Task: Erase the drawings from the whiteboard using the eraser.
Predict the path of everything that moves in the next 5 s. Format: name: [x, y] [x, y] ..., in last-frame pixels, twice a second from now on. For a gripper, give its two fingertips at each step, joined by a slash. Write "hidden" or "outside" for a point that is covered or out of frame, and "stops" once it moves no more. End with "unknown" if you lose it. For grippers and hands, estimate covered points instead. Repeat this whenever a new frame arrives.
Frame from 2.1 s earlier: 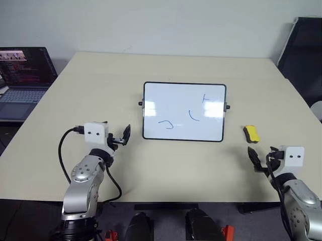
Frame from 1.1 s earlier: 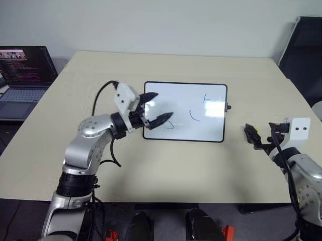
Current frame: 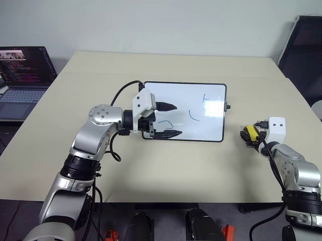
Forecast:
yellow and black eraser: [251, 134] [250, 133] [243, 129] [225, 114] [212, 98] [207, 99] [209, 100] [215, 96] [210, 107] [204, 118] [203, 132]
left gripper: [177, 108]/[182, 132] [176, 109]/[182, 132] [170, 107]/[177, 129] [160, 102]/[171, 122] [160, 99]/[171, 119] [161, 99]/[172, 119] [162, 100]/[173, 119] [162, 100]/[173, 119] [161, 102]/[172, 121] [142, 118]/[154, 136] [144, 121]/[155, 139]
right gripper: [241, 132]/[262, 131] [242, 130]/[257, 130] [236, 127]/[247, 125] [218, 114]/[229, 110] [206, 99]/[216, 94] [202, 102]/[211, 95] [204, 102]/[213, 96] [209, 98]/[219, 92] [204, 110]/[213, 103] [196, 119]/[207, 114] [194, 133]/[205, 127]

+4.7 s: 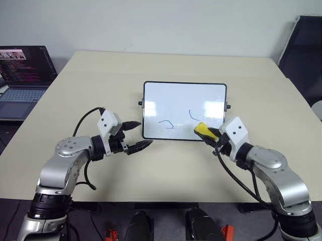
yellow and black eraser: [205, 132] [201, 132] [193, 106] [197, 109] [201, 114] [192, 109] [201, 126] [198, 127] [192, 133] [179, 126] [167, 116]
left gripper: [141, 123]/[153, 141] [146, 119]/[157, 138] [151, 120]/[160, 140] [151, 120]/[161, 140] [151, 120]/[161, 140] [151, 120]/[161, 140] [151, 119]/[161, 140] [138, 122]/[150, 139] [126, 127]/[140, 141] [125, 129]/[140, 143] [129, 128]/[143, 144]
right gripper: [196, 133]/[208, 128] [192, 133]/[203, 127] [187, 108]/[196, 102] [191, 111]/[200, 105] [195, 117]/[204, 110] [186, 112]/[195, 104] [195, 129]/[204, 121] [189, 128]/[200, 122] [183, 134]/[194, 128] [172, 129]/[180, 121] [162, 120]/[167, 112]

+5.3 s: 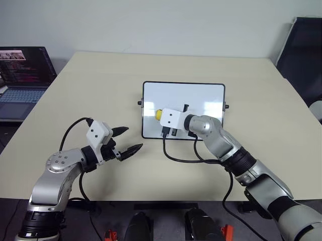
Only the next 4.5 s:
yellow and black eraser: [165, 116] [167, 123] [172, 122] [174, 121] [184, 122] [222, 129] [254, 134] stops
left gripper: [129, 128]/[143, 144] [130, 128]/[143, 144] [131, 129]/[144, 145] [133, 127]/[147, 143] [142, 125]/[154, 142] [175, 121]/[183, 142] [208, 119]/[211, 143] [173, 122]/[183, 138] [137, 124]/[155, 133] [113, 126]/[135, 130]
right gripper: [160, 120]/[165, 111] [164, 127]/[167, 117] [169, 127]/[171, 117] [171, 126]/[174, 116] [179, 126]/[184, 117] [216, 130]/[224, 125] [248, 131]/[259, 130] [246, 134]/[262, 134] [245, 138]/[265, 138] [243, 140]/[268, 140]

